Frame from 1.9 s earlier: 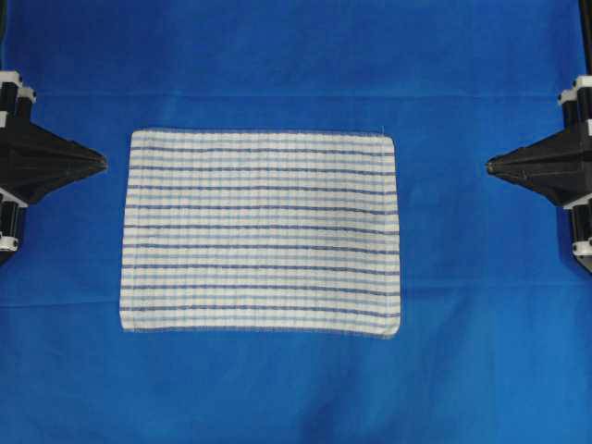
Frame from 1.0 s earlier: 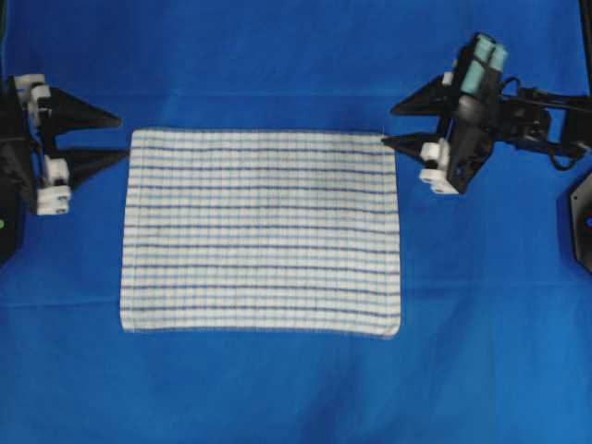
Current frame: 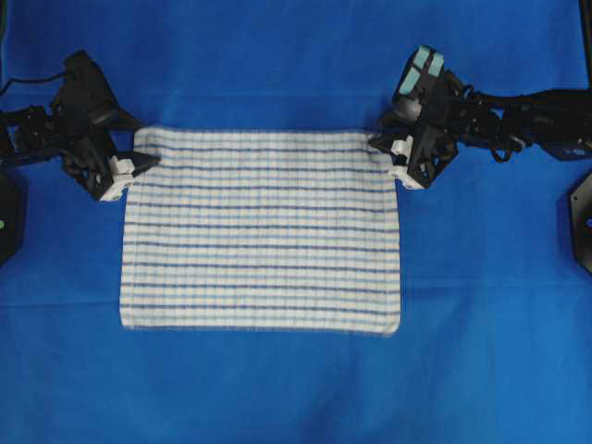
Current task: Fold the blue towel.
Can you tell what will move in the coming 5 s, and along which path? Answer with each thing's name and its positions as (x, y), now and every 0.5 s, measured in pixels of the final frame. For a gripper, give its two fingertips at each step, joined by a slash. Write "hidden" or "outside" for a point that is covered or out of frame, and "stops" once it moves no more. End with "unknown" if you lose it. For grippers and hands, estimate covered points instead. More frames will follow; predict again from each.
blue and white striped towel: (261, 230) (261, 229) (262, 229) (262, 231) (261, 259) (261, 274) stops
robot's left gripper: (139, 126)/(158, 163) (148, 139)/(150, 143) (146, 141)/(149, 146) (142, 153)/(144, 158) (135, 206)/(135, 212) (127, 262)/(126, 267) (136, 264)/(134, 276) (135, 260)/(129, 301) (139, 229)/(138, 268) (138, 220)/(142, 256) (137, 230)/(139, 240)
robot's right gripper: (374, 154)/(389, 120) (377, 148)/(383, 132) (379, 144)/(385, 128) (377, 147)/(383, 130) (381, 211)/(383, 192) (393, 282)/(393, 262) (390, 286)/(390, 265) (385, 308)/(385, 253) (376, 264)/(382, 212) (383, 255)/(393, 207) (386, 243)/(389, 225)

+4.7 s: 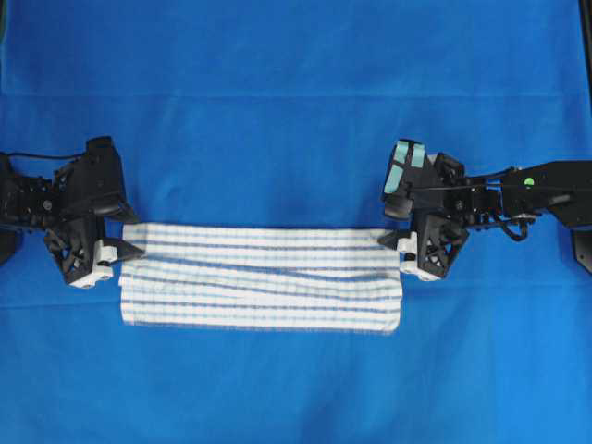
blue and white striped towel: (261, 278) (262, 275) (263, 271) (267, 244) (271, 211) (279, 183) (297, 179) (342, 178) (351, 186) (332, 189) (321, 189)
robot's left gripper: (138, 219)/(143, 253) (137, 232)/(138, 239) (135, 229)/(136, 237) (117, 212)/(117, 220) (118, 217)/(118, 225) (178, 275)/(177, 284) (260, 318)/(259, 328) (330, 323)/(329, 333) (366, 316)/(365, 326) (291, 307)/(290, 316) (291, 303)/(289, 320)
robot's right gripper: (383, 255)/(393, 208) (386, 244)/(389, 228) (391, 239)/(394, 222) (398, 217)/(400, 197) (398, 192)/(400, 173) (362, 97)/(369, 78) (321, 30)/(329, 11) (343, 29)/(352, 10) (359, 35)/(367, 17) (308, 44)/(315, 27) (307, 46)/(314, 26)

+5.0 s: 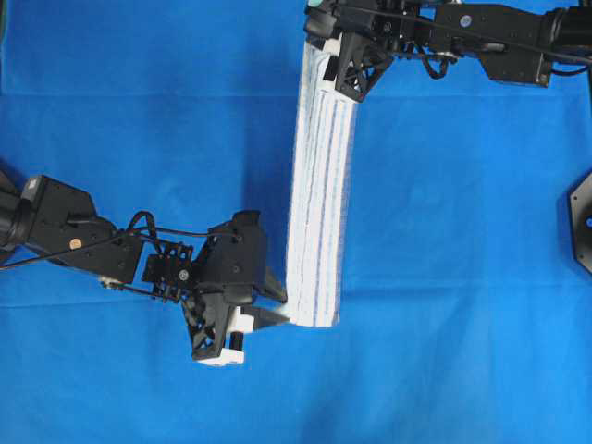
blue and white striped towel: (320, 189) (307, 190) (296, 191) (296, 191) (296, 192) (296, 192) (296, 192) (295, 192) (295, 187) (289, 152) (287, 171)
robot's left gripper: (290, 302)/(288, 322) (260, 271)/(254, 321) (225, 167)/(222, 221) (191, 142)/(191, 196) (207, 111)/(213, 163) (254, 52)/(275, 101) (261, 47)/(285, 88) (279, 77)/(282, 82) (275, 69)/(277, 74) (265, 33)/(268, 38) (257, 54)/(260, 60)
robot's right gripper: (306, 49)/(315, 24) (311, 60)/(327, 8) (362, 124)/(374, 66) (392, 170)/(397, 113) (372, 143)/(384, 85) (344, 89)/(367, 40) (342, 97)/(364, 54) (346, 90)/(354, 73) (342, 77)/(350, 61) (337, 39)/(346, 22) (330, 63)/(338, 45)

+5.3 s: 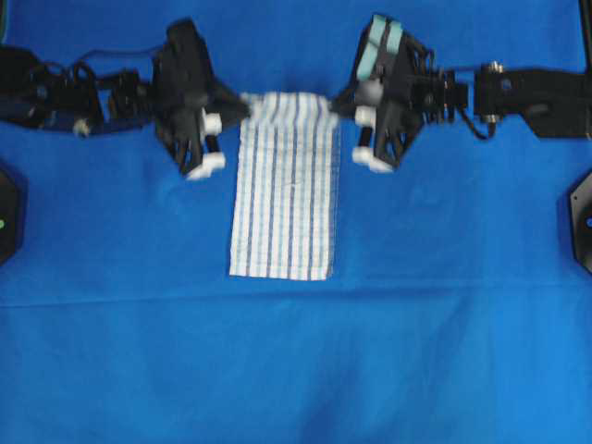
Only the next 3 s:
blue and white striped towel: (286, 185) (285, 205) (285, 210) stops
robot's left gripper: (252, 113)/(254, 119) (251, 202)/(251, 208) (249, 219)/(249, 226) (248, 232)/(248, 238) (251, 226)/(250, 244) (232, 207)/(228, 262) (149, 183)/(139, 247)
robot's right gripper: (330, 122)/(335, 102) (331, 202)/(333, 181) (332, 225)/(334, 205) (329, 241)/(330, 221) (318, 252)/(320, 210) (325, 255)/(326, 199) (407, 235)/(405, 171)

